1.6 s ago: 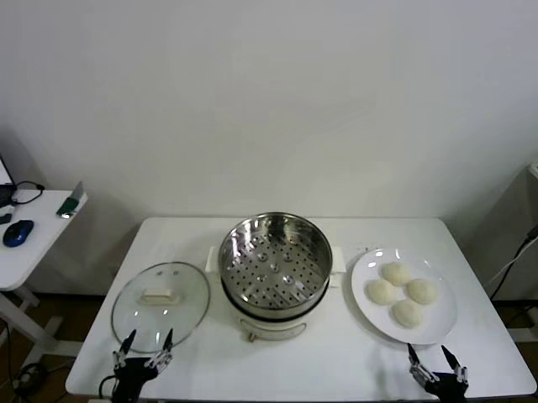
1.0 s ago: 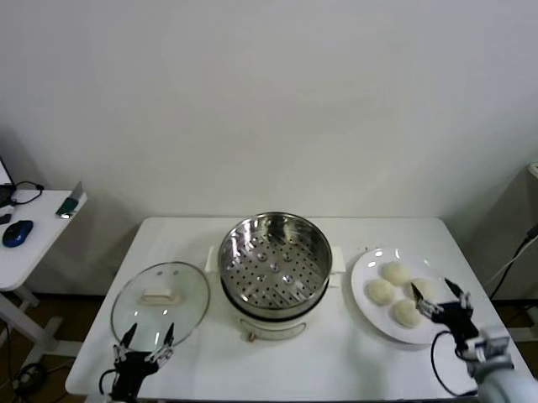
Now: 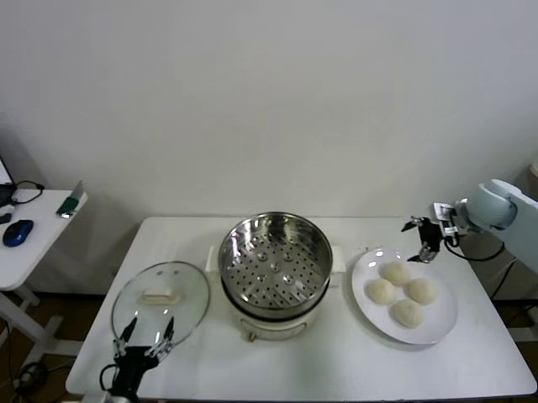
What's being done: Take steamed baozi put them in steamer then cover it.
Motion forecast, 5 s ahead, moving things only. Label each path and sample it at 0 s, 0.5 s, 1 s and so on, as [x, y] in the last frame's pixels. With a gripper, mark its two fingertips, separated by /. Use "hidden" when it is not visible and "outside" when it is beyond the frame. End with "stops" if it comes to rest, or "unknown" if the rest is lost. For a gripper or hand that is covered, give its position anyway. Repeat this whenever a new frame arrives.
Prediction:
white baozi: [396, 273] [395, 273] [394, 272] [393, 272] [394, 262] [376, 234] [329, 201] [287, 228] [277, 244] stops
robot's right gripper: [411, 239]/[417, 268] [405, 253]/[412, 280] [396, 261]/[403, 286] [393, 261]/[399, 284] [393, 254]/[399, 277] [368, 205]/[382, 228] [296, 200]/[323, 216] [270, 234]/[298, 240] [266, 243]/[292, 249] [263, 242]/[289, 248] [267, 225]/[297, 237]

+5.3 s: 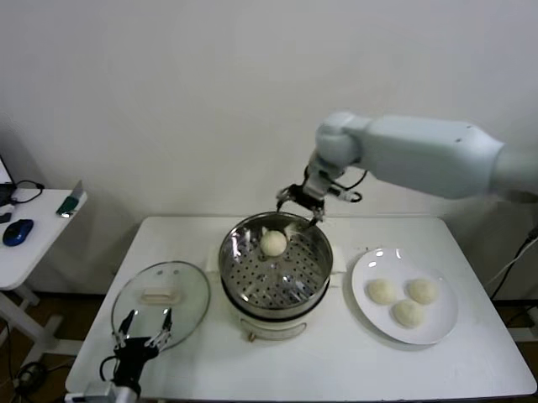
white baozi: [381, 291] [381, 291] [381, 291] [380, 291] [380, 291] [382, 287] [378, 261] [336, 221] [274, 242] [255, 253] [246, 261]
robot's right gripper: [305, 202]/[331, 224] [390, 236]/[403, 267] [396, 268]/[403, 299] [387, 275]/[393, 304] [382, 278]/[387, 306] [384, 279]/[388, 301] [380, 237]/[386, 260] [314, 203]/[320, 229] [268, 235]/[274, 260] [255, 245]/[260, 270] [250, 250]/[253, 274]

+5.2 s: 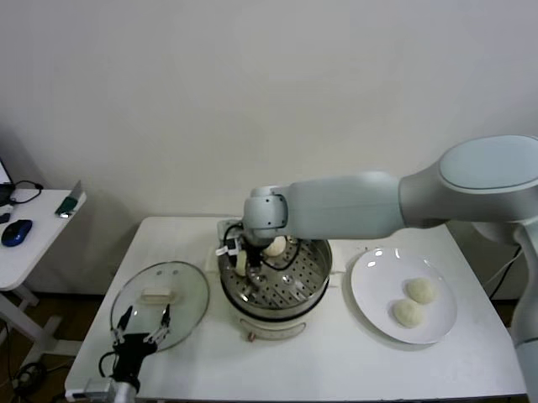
white baozi: [408, 313] [408, 313] [408, 313] [408, 313] [408, 313] [408, 312] [402, 299] [388, 268] [361, 264] [324, 277] [288, 290]
robot's right gripper: [248, 251]/[252, 275] [254, 241]/[259, 272] [332, 221]/[341, 254] [402, 261]/[413, 295] [411, 288]/[422, 320] [409, 297]/[418, 328] [408, 301]/[414, 326] [390, 268]/[401, 293] [317, 222]/[342, 240] [273, 267]/[302, 273] [271, 289]/[299, 292]

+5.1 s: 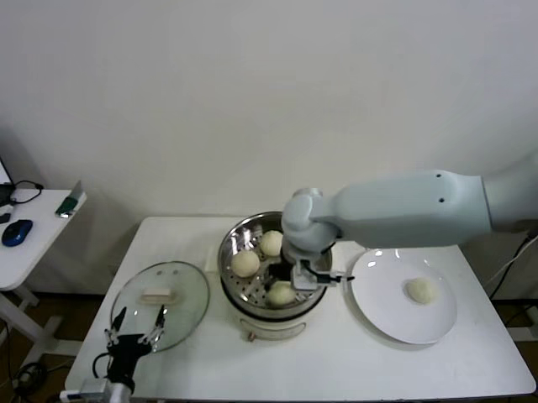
white baozi: [421, 290] [421, 290] [421, 290] [421, 290] [421, 290] [421, 290] [421, 290] [419, 275] [415, 255] [366, 251] [316, 247]
robot's right gripper: [269, 290]/[297, 292] [262, 290]/[296, 293] [281, 251]/[315, 262] [375, 213]/[399, 241] [429, 251]/[445, 282] [429, 272]/[441, 301] [422, 276]/[432, 305] [423, 279]/[430, 303] [413, 241]/[420, 264] [348, 201]/[354, 227] [310, 233]/[317, 259]

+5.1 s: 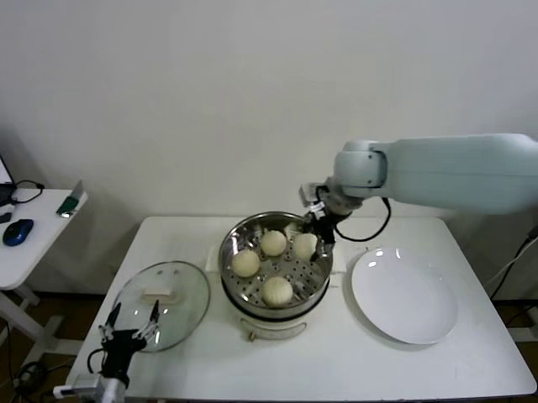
white baozi: [306, 246] [303, 260] [302, 263] stops
robot's left gripper: [118, 302]/[155, 299] [118, 303]/[155, 300] [118, 303]/[155, 300] [119, 302]/[156, 299] [125, 297]/[162, 296] [123, 289]/[161, 292] [122, 287]/[159, 295] [112, 284]/[142, 298] [135, 290]/[149, 307] [146, 285]/[155, 302] [148, 274]/[155, 290]
robot's right gripper: [307, 238]/[315, 264] [304, 250]/[313, 274] [301, 247]/[312, 276] [296, 223]/[302, 255] [322, 176]/[309, 205] [367, 168]/[342, 188] [428, 238]/[396, 247] [442, 286]/[407, 289] [440, 303]/[405, 305] [442, 313]/[406, 314] [440, 321]/[405, 322]

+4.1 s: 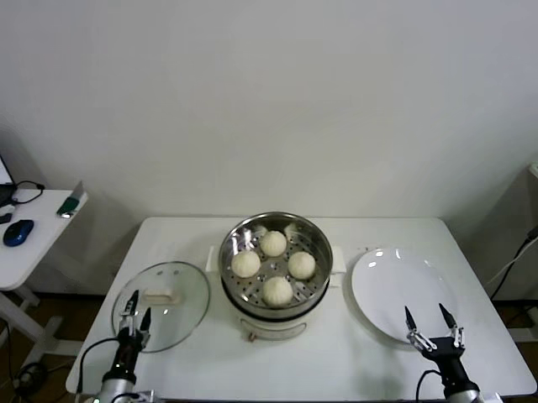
glass lid with white handle: [161, 306] [160, 306] [160, 306] [160, 306] [145, 291] [135, 264] [160, 243] [204, 243] [243, 246] [275, 247] [277, 256]
robot's left gripper: [138, 290]/[150, 307] [146, 282]/[155, 299] [149, 274]/[155, 288] [152, 280]/[154, 284] [145, 274]/[145, 275] [116, 239]/[118, 241] [140, 210]/[142, 213] [189, 215]/[190, 217] [230, 214]/[231, 217] [263, 215]/[263, 217] [267, 223]/[268, 225]
robot's right gripper: [440, 305]/[406, 307] [442, 315]/[407, 316] [439, 322]/[404, 323] [436, 322]/[401, 323] [438, 322]/[402, 322] [434, 321]/[399, 323] [434, 318]/[398, 319] [433, 316]/[398, 317] [436, 316]/[401, 317] [438, 315]/[403, 315] [442, 316]/[406, 317]

